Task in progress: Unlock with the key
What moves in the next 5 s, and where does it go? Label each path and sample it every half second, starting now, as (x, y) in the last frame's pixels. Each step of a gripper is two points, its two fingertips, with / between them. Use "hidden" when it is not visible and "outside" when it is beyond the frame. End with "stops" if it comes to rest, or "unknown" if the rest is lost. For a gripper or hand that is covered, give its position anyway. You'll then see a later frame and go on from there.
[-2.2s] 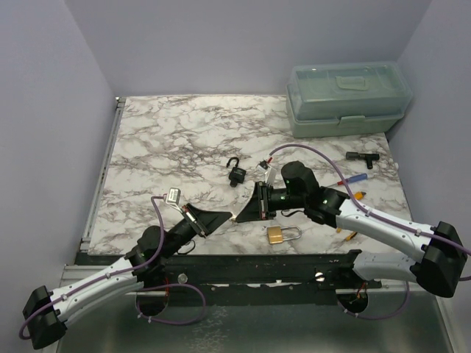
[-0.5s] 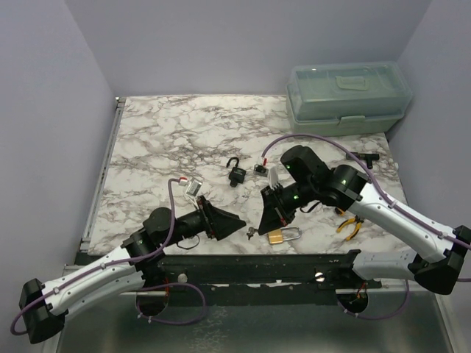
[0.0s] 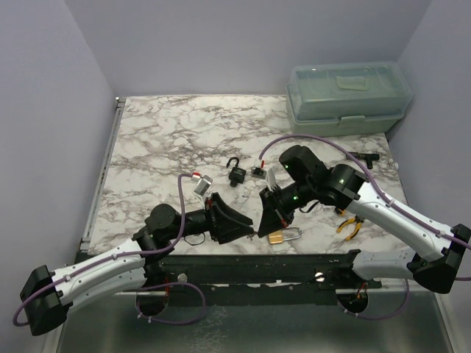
brass padlock: (283, 235) (283, 235) (283, 235) (283, 235) (283, 235) (283, 235) (283, 235) (283, 235) (282, 234) (280, 231) (271, 218)
small keys on a ring: (252, 235) (253, 234) (252, 235) (250, 234) (247, 230) (237, 220) (221, 213) (211, 213) stops
robot's left gripper: (252, 221)/(253, 229) (255, 227)/(255, 231) (255, 230)/(254, 231) (253, 230)/(253, 230) (250, 226)/(250, 226) (239, 219)/(239, 219) (219, 202)/(219, 202) (213, 210)/(214, 210) stops
robot's right gripper: (259, 234)/(259, 234) (259, 232)/(259, 232) (259, 232)/(259, 232) (258, 232)/(258, 232) (256, 230)/(265, 220) (274, 204)/(298, 211) (282, 224)/(299, 247) (275, 223)/(287, 247) (273, 225)/(285, 248) (275, 231)/(282, 243) (262, 213)/(275, 218)

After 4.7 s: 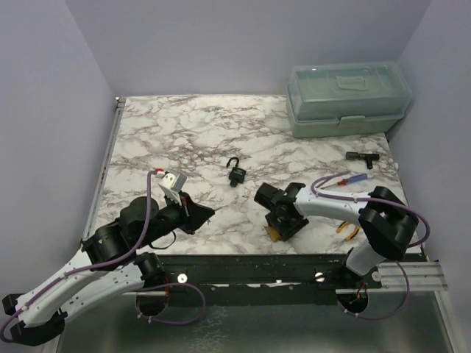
brass padlock: (280, 229) (266, 211) (262, 210) (261, 210) (258, 206) (255, 201) (256, 189) (253, 180) (245, 177) (238, 173) (246, 173)
small keys on a ring: (211, 214) (211, 214) (212, 214) (212, 214) (211, 213) (209, 212) (215, 207) (222, 204) (227, 204) (227, 204) (225, 199)
robot's left gripper: (213, 210)/(214, 210) (213, 210)/(214, 210) (214, 210)/(215, 210) (214, 210)/(215, 210) (214, 210)/(214, 210) (210, 208)/(211, 208) (209, 204)/(210, 204) (224, 199)/(225, 200) (228, 200)/(228, 200) (227, 201)/(228, 201) (226, 195)/(226, 196)
robot's right gripper: (273, 226)/(282, 237) (257, 214)/(272, 216) (250, 212)/(271, 213) (253, 213)/(268, 214) (251, 210)/(265, 212) (248, 201)/(262, 206) (253, 177)/(263, 190) (246, 175)/(254, 189) (239, 172)/(247, 185) (233, 169)/(241, 181) (241, 168)/(249, 181)

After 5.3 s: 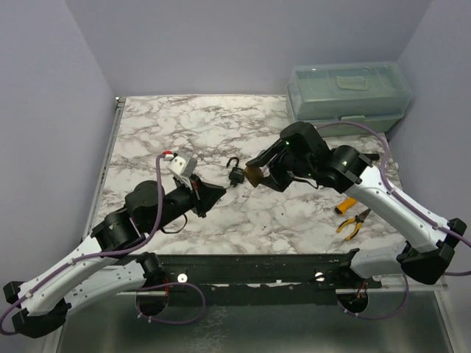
brass padlock: (257, 173) (262, 183) (253, 189) (250, 190) (251, 190) (250, 190) (247, 190) (248, 189) (247, 188) (248, 188) (252, 188)
small keys on a ring: (224, 191) (222, 195) (229, 199) (232, 197) (232, 194) (232, 193) (233, 193) (231, 193) (231, 193) (233, 191) (235, 189)
robot's left gripper: (225, 188)/(225, 189) (225, 193)/(225, 194) (232, 202)/(232, 203) (236, 199)/(235, 200) (232, 194)/(231, 194) (232, 193)/(232, 194) (233, 195)/(233, 195) (231, 194)/(230, 195) (231, 194)/(230, 194) (232, 192)/(231, 192) (233, 189)/(233, 190)
robot's right gripper: (250, 166)/(260, 180) (254, 178)/(265, 192) (244, 184)/(255, 199) (242, 186)/(252, 201) (243, 186)/(253, 201) (243, 186)/(252, 201) (240, 186)/(249, 201) (242, 184)/(250, 199) (239, 184)/(248, 200) (241, 184)/(249, 199) (245, 185)/(252, 201)

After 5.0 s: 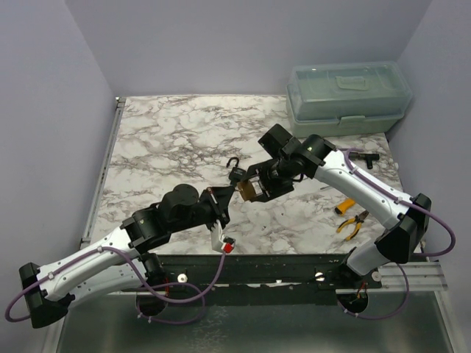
brass padlock: (252, 188) (250, 184) (248, 181) (244, 178) (244, 179) (247, 182) (246, 181) (246, 180) (255, 185) (274, 188) (275, 185)
small keys on a ring: (235, 189) (234, 186) (233, 185) (231, 183) (231, 184) (235, 186) (234, 185) (233, 184) (241, 190) (261, 197) (266, 196)
robot's left gripper: (233, 189)/(233, 190) (233, 186)/(233, 187) (233, 185)/(233, 186) (232, 183)/(231, 184) (232, 185)/(231, 185) (237, 187)/(237, 187) (241, 186)/(237, 191) (240, 192)/(233, 204) (231, 187)/(234, 207) (233, 191)/(242, 199) (235, 199)/(245, 201)
robot's right gripper: (245, 185)/(252, 201) (243, 181)/(250, 197) (242, 179)/(249, 195) (238, 175)/(244, 191) (238, 176)/(244, 192) (240, 179)/(247, 194) (239, 180)/(247, 195) (239, 176)/(246, 191) (248, 182)/(256, 197) (268, 185)/(278, 199) (269, 181)/(282, 190)

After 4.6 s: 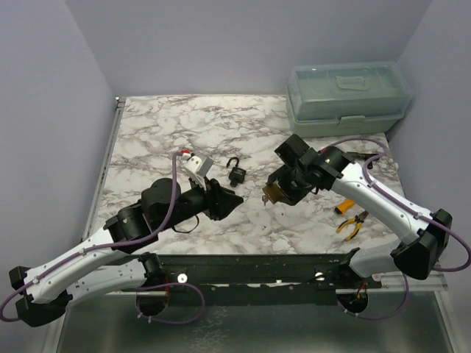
brass padlock: (278, 189) (274, 184) (264, 180) (261, 180) (258, 179) (250, 178) (240, 177) (246, 178) (252, 178) (254, 178) (256, 183)
small keys on a ring: (265, 199) (266, 196) (259, 196) (256, 198) (253, 197) (247, 199) (238, 200) (241, 202) (244, 202) (247, 204) (250, 209)
robot's left gripper: (235, 192)/(243, 198) (235, 199)/(246, 200) (244, 192)/(254, 192) (250, 187)/(258, 186) (254, 183)/(257, 183) (248, 183)/(249, 182) (235, 182)/(236, 182) (244, 187)/(245, 187) (249, 187)/(249, 187) (251, 186)/(251, 186) (241, 186)/(239, 187)
robot's right gripper: (271, 185)/(281, 199) (267, 180)/(281, 188) (257, 179)/(271, 186) (252, 181)/(266, 187) (249, 180)/(263, 186) (246, 178)/(262, 184) (264, 180)/(275, 181) (255, 184)/(258, 182) (254, 186)/(255, 184) (254, 183)/(255, 182) (259, 186)/(259, 186)

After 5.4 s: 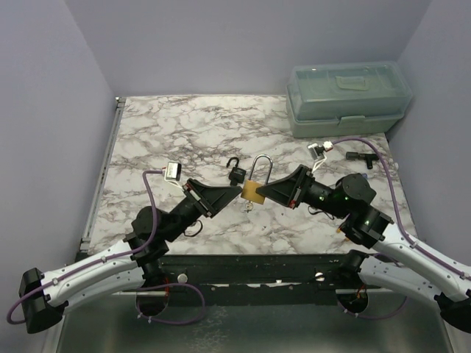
brass padlock: (256, 183) (256, 182) (255, 183) (257, 184) (261, 186) (263, 177) (262, 177) (261, 178) (262, 177) (263, 180) (265, 180)
small keys on a ring: (249, 207) (247, 209) (247, 209) (249, 210) (253, 212) (255, 199) (254, 198) (253, 203) stops
robot's left gripper: (241, 187)/(241, 187) (246, 190)/(246, 190) (244, 191)/(244, 191) (248, 193)/(249, 193) (245, 193)/(247, 194) (251, 199)/(254, 199) (253, 198)/(255, 199) stops
robot's right gripper: (258, 186)/(258, 186) (257, 187)/(257, 186) (254, 186)/(256, 184) (252, 185)/(253, 184) (257, 184)/(258, 184) (259, 176)/(261, 176) (258, 176)/(259, 177) (256, 178)/(258, 178) (257, 177)/(258, 177) (259, 179)/(261, 180) (260, 181)/(262, 182)

